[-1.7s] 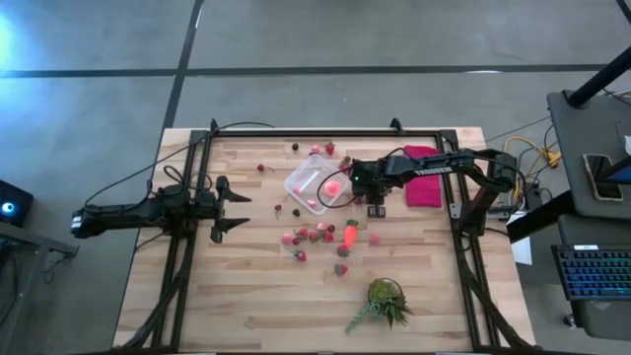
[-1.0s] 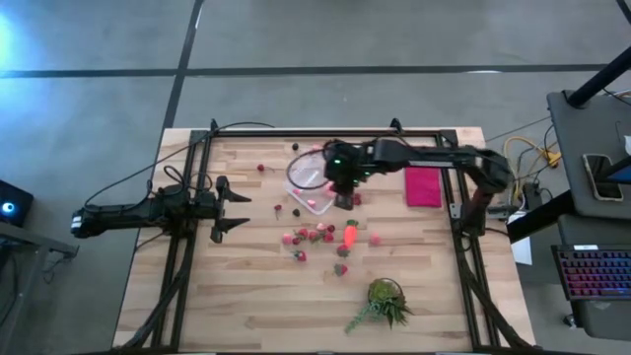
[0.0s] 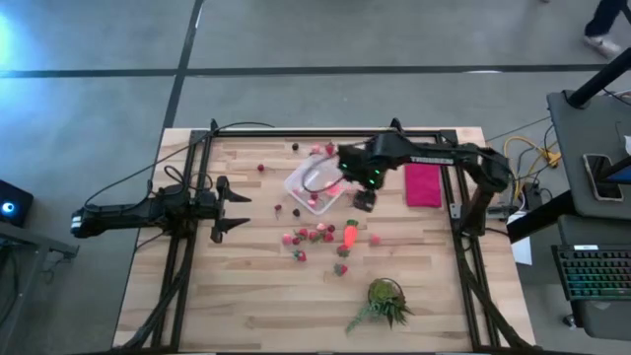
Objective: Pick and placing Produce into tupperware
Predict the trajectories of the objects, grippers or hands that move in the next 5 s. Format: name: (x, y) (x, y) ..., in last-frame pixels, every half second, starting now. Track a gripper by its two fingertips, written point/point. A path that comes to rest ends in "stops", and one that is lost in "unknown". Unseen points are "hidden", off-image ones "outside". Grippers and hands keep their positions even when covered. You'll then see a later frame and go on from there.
pink strawberry: (375, 240) (375, 240) (375, 240) (375, 240) hidden hidden hidden hidden hidden (323, 202) (323, 202)
robot's right gripper: (365, 202)/(370, 190) (378, 229)/(382, 216) (379, 240)/(383, 227) (374, 244)/(377, 230) (373, 243)/(375, 232) (359, 235)/(361, 227) (325, 201)/(326, 192) (314, 204)/(315, 194) (317, 192)/(320, 177) (350, 184)/(358, 170) (358, 197)/(366, 188)

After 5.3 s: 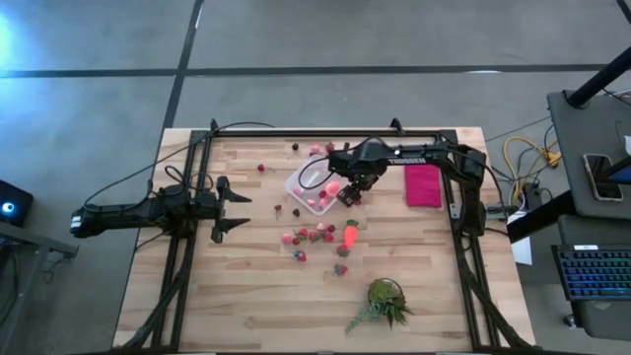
robot's right gripper: (354, 196)/(363, 188) (354, 198)/(363, 191) (356, 199)/(361, 195) (355, 201)/(359, 198) (330, 192)/(333, 188) (311, 190)/(318, 181) (355, 200)/(364, 188) (352, 210)/(363, 203) (353, 209)/(363, 202) (354, 208)/(360, 204) (353, 207)/(356, 205)

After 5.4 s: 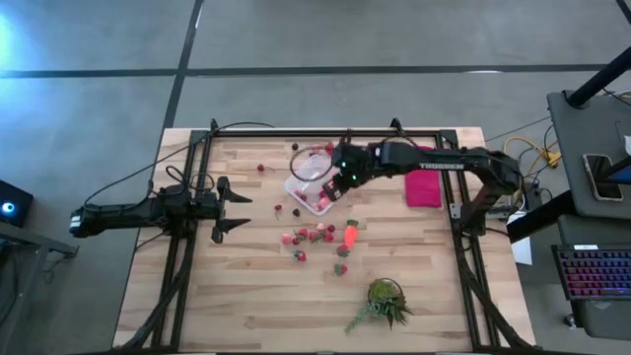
robot's right gripper: (333, 183)/(336, 181) (321, 180)/(324, 176) (324, 173)/(332, 161) (349, 156)/(358, 145) (342, 155)/(352, 148) (343, 156)/(351, 151) stops

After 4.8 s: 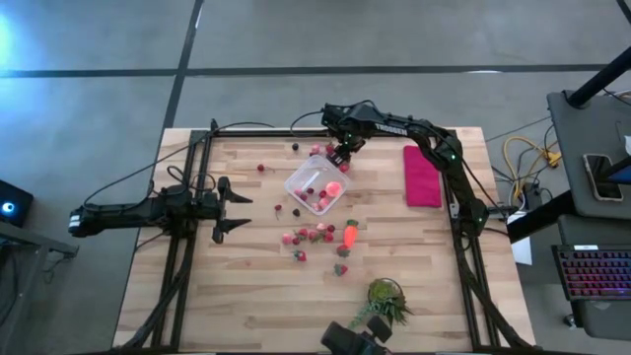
dark red berry: (347, 159) hidden hidden hidden hidden hidden hidden hidden hidden (315, 191) (315, 191)
robot's right gripper: (344, 157)/(350, 152) (345, 162)/(352, 157) (344, 163)/(350, 159) (345, 162)/(347, 160) (344, 148)/(346, 146) (330, 170)/(332, 168) (322, 188)/(328, 181) (319, 188)/(327, 181) (308, 183)/(316, 176) (296, 176)/(305, 172) (276, 152)/(284, 147)

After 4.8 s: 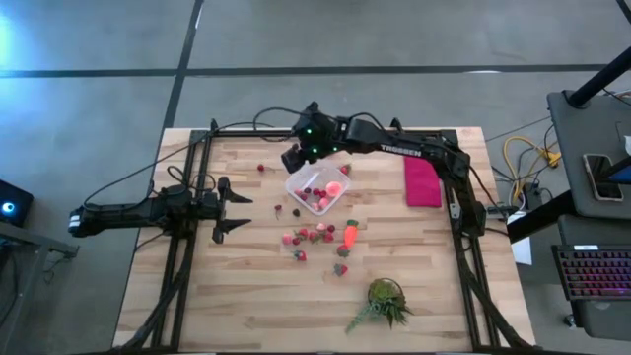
robot's right gripper: (284, 162)/(292, 157) (272, 140)/(279, 134) (328, 142)/(338, 134) (350, 151)/(361, 145) (357, 166)/(367, 160) (345, 173)/(350, 164) (348, 175)/(350, 165) (344, 175)/(345, 165) (344, 178)/(345, 168) (343, 174)/(344, 168) (341, 160)/(343, 155)

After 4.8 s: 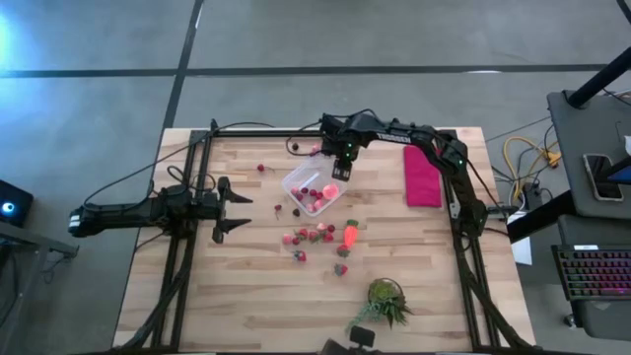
robot's right gripper: (340, 168)/(342, 162) (337, 164)/(338, 158) (320, 179)/(323, 170) (321, 150)/(333, 142) (323, 149)/(334, 145) (327, 151)/(338, 146) stops

